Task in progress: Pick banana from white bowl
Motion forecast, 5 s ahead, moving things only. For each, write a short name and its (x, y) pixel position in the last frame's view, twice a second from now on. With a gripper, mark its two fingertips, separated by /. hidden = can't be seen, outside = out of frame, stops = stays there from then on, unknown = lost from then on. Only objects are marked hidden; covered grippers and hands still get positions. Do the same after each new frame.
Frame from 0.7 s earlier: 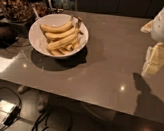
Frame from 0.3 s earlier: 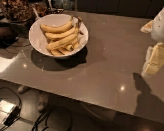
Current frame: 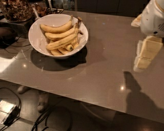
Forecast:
robot gripper: (138, 70)/(132, 25) (128, 65)/(121, 18) (118, 59)/(111, 13) (107, 53)/(102, 9) (96, 47)/(93, 6) (87, 46)/(84, 6) (78, 44)/(76, 7) (72, 47)/(70, 14) (66, 49)/(64, 20) (64, 51)/(63, 24) (63, 51)/(61, 26)

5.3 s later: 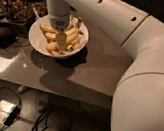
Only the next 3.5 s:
yellow banana: (64, 41) (64, 42) (64, 42) (64, 42) (66, 39) (65, 34) (66, 35) (68, 36)
robot gripper: (62, 51)/(60, 27) (61, 52)/(59, 31) (61, 52)/(60, 35) (61, 49)/(60, 41) (63, 46)/(62, 39) (64, 42)/(63, 33) (65, 43)/(65, 34) (67, 45)/(67, 35)

